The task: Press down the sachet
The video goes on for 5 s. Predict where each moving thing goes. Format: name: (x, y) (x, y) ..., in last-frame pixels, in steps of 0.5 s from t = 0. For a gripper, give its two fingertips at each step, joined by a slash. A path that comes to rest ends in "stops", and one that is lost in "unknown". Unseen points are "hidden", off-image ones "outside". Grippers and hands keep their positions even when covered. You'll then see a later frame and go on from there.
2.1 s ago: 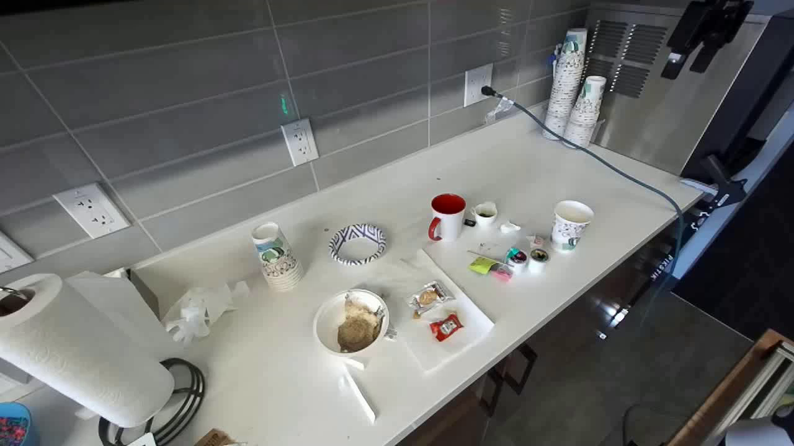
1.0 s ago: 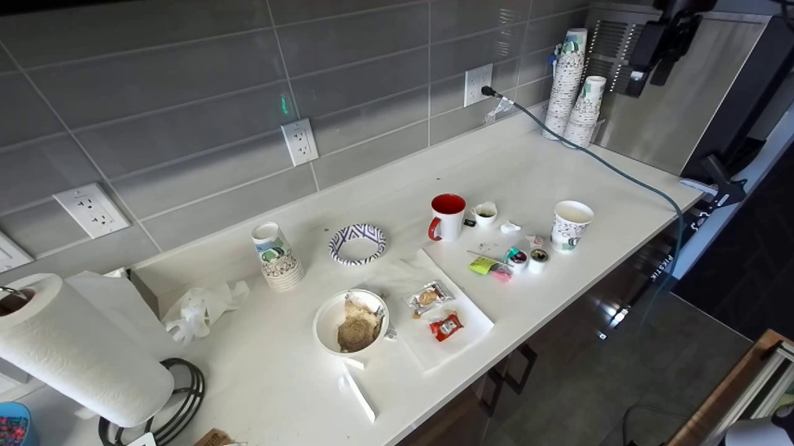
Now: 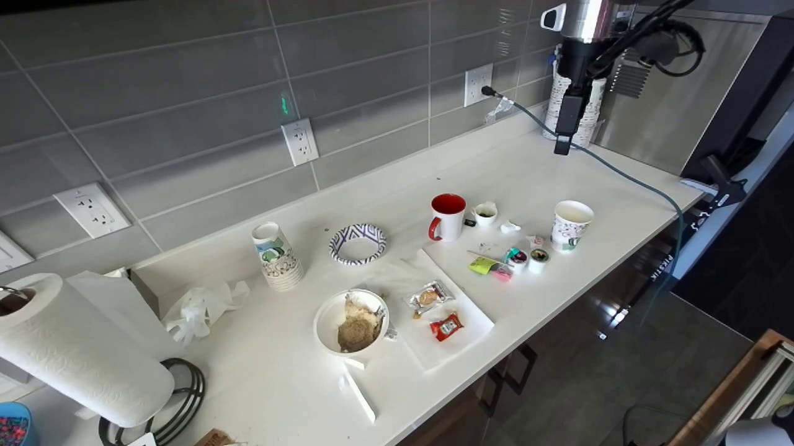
gripper: (571, 132)/(563, 153) (534, 151)/(539, 176) (486, 179)/(504, 206) (441, 187)/(464, 211) (440, 185)/(463, 210) (443, 182)/(463, 207) (421, 201)/(438, 230) (403, 235)/(424, 267) (420, 254)/(439, 287) (417, 261)/(436, 294) (413, 273)/(438, 305)

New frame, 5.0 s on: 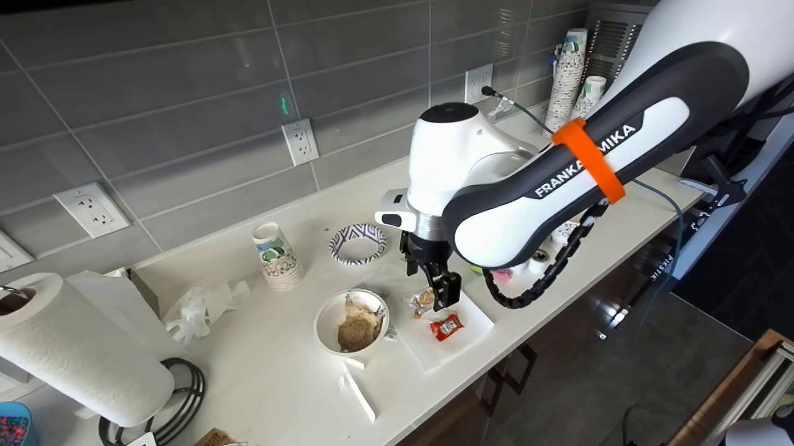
gripper: (413, 273)/(438, 305) (422, 294)/(445, 316) (436, 311)/(441, 316) (441, 320)/(441, 320) (440, 322)/(440, 322) stops

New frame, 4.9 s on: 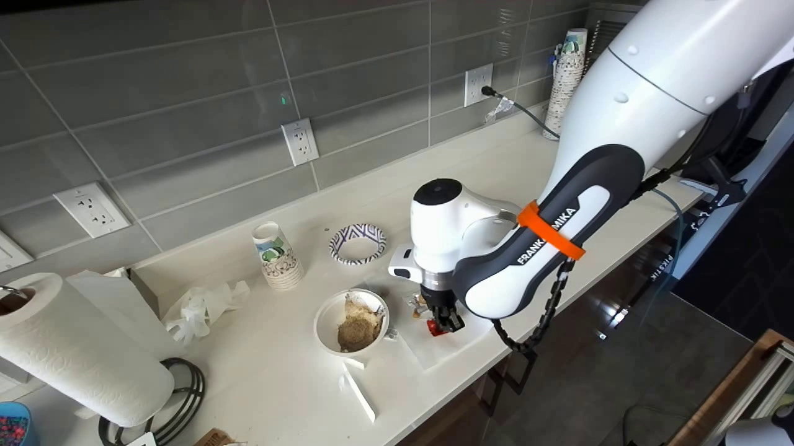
gripper: (442, 327)/(442, 327) (440, 315)/(440, 316) (443, 315)/(443, 316) (444, 320)/(444, 320) (444, 320)/(444, 321) (441, 315)/(442, 315) (447, 311)/(448, 312) (451, 321)/(451, 321) (451, 326)/(451, 326) (451, 326)/(451, 326) (446, 317)/(446, 317)

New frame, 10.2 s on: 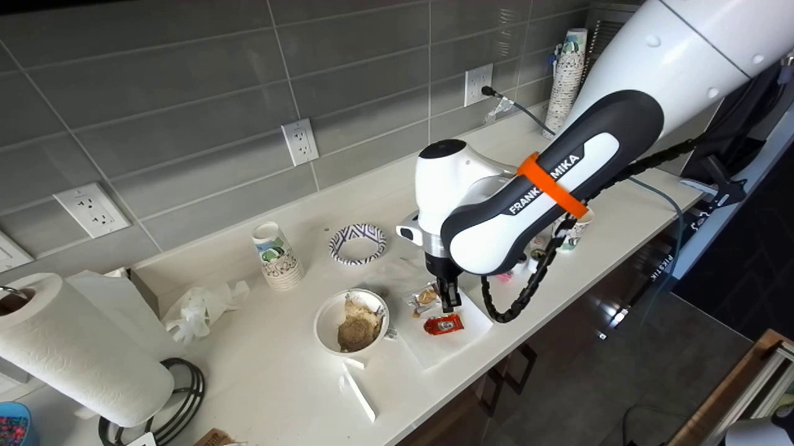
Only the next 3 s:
gripper: (448, 308)/(448, 309) (440, 304)/(440, 304) (428, 312)/(428, 312) (425, 312)/(425, 312) (427, 309)/(420, 322) (453, 300)/(430, 332) (464, 272)/(440, 310)

